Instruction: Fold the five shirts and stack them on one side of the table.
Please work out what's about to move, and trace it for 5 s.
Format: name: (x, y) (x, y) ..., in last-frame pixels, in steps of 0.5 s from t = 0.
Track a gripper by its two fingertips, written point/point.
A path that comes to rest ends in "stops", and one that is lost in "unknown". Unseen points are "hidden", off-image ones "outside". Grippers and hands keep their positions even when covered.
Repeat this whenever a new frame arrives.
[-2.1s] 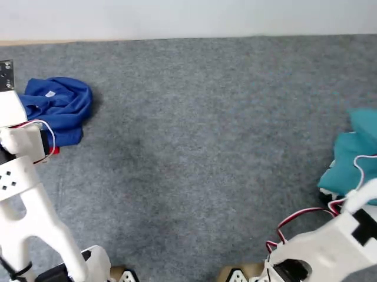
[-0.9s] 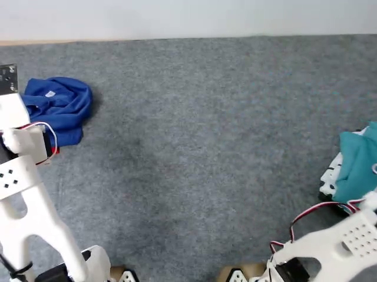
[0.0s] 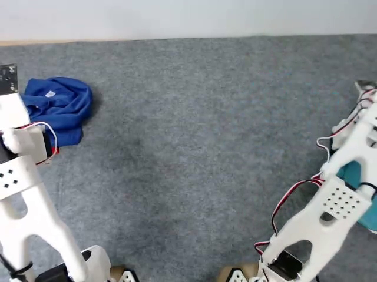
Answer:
right gripper: (351, 142)/(356, 142) (370, 138)/(375, 139) (361, 139)/(366, 140) (357, 139)/(361, 140) (357, 140)/(361, 141) (358, 141)/(362, 143) (359, 142)/(363, 144) (359, 143)/(364, 144) (359, 141)/(363, 143) (356, 136)/(360, 138) (354, 134)/(359, 135)

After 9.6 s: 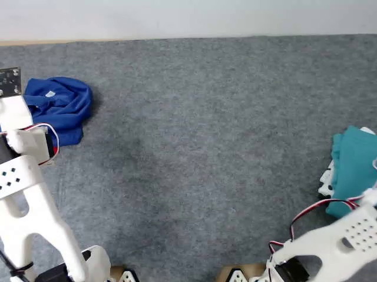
blue shirt: (50, 110) (50, 110) (50, 110) (50, 109) (49, 102) (72, 96) (169, 126) (162, 157) (146, 165) (144, 166) (143, 167)
left gripper: (39, 144)/(45, 147) (46, 137)/(57, 142) (53, 130)/(69, 138) (61, 121)/(79, 130) (72, 103)/(81, 108) (108, 73)/(114, 76) (159, 82)/(165, 86) (96, 133)/(102, 137) (50, 177)/(55, 181) (49, 184)/(53, 188) (53, 188)/(58, 192)
right gripper: outside outside outside (308, 172)/(318, 168) (308, 172)/(318, 169) (308, 173)/(318, 169) (302, 172)/(312, 168) (271, 168)/(282, 163) (238, 173)/(249, 166) (210, 178)/(223, 168) (197, 162)/(212, 152)

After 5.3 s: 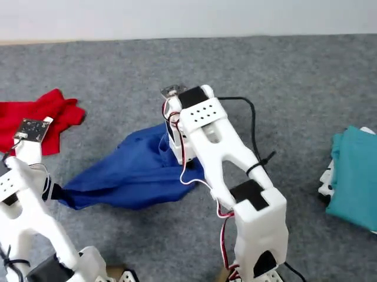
blue shirt: (142, 169) (142, 169) (142, 169) (142, 169) (142, 169) (152, 167) (198, 159) (245, 151) (261, 141) (256, 138) (253, 142)
left gripper: (59, 192)/(64, 196) (59, 192)/(64, 196) (59, 192)/(64, 196) (58, 191)/(64, 196) (53, 187)/(63, 195) (51, 180)/(66, 190) (61, 155)/(83, 168) (70, 130)/(99, 146) (71, 120)/(103, 137) (99, 127)/(129, 145) (160, 139)/(185, 158)
right gripper: (188, 166)/(204, 155) (189, 172)/(204, 162) (188, 173)/(202, 164) (187, 175)/(194, 170) (189, 170)/(195, 166) (198, 159)/(204, 155) (236, 117)/(242, 112) (274, 75)/(280, 69) (293, 50)/(300, 43) (292, 56)/(299, 49) (285, 78)/(291, 72)

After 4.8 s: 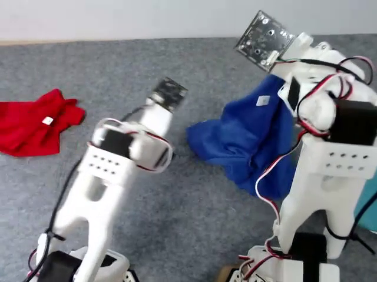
blue shirt: (253, 142) (253, 142) (253, 142) (255, 138) (248, 132) (229, 111) (221, 90) (211, 94) (191, 85) (180, 119) (171, 182)
left gripper: (145, 137)/(172, 156) (181, 141)/(204, 161) (204, 151)/(219, 166) (209, 142)/(217, 151) (195, 109)/(200, 114) (165, 58)/(171, 64) (137, 34)/(145, 41) (108, 33)/(118, 43) (77, 19)/(86, 36) (0, 68)/(18, 85) (0, 156)/(6, 169)
right gripper: (285, 78)/(291, 72) (285, 77)/(291, 71) (285, 77)/(291, 71) (289, 76)/(296, 70) (296, 72)/(302, 66) (316, 55)/(323, 49) (346, 38)/(354, 32) (353, 39)/(362, 32) (358, 40)/(367, 33) (376, 94)/(376, 82) (360, 150)/(376, 141)

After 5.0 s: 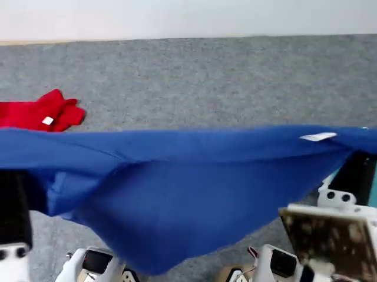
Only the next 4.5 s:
blue shirt: (171, 182) (187, 169) (191, 159) (195, 150) (193, 171) (193, 166) (196, 167) (199, 168) stops
left gripper: (0, 156)/(6, 169) (82, 122)/(87, 137) (101, 107)/(106, 118) (119, 92)/(125, 100) (140, 129)/(150, 139) (112, 126)/(134, 145) (140, 157)/(161, 175) (150, 153)/(168, 169) (161, 152)/(176, 166) (171, 145)/(177, 150)
right gripper: (360, 150)/(376, 141) (319, 124)/(329, 118) (309, 108)/(318, 102) (299, 93)/(308, 87) (285, 102)/(292, 96) (292, 122)/(299, 116) (297, 122)/(304, 116) (306, 124)/(312, 119) stops

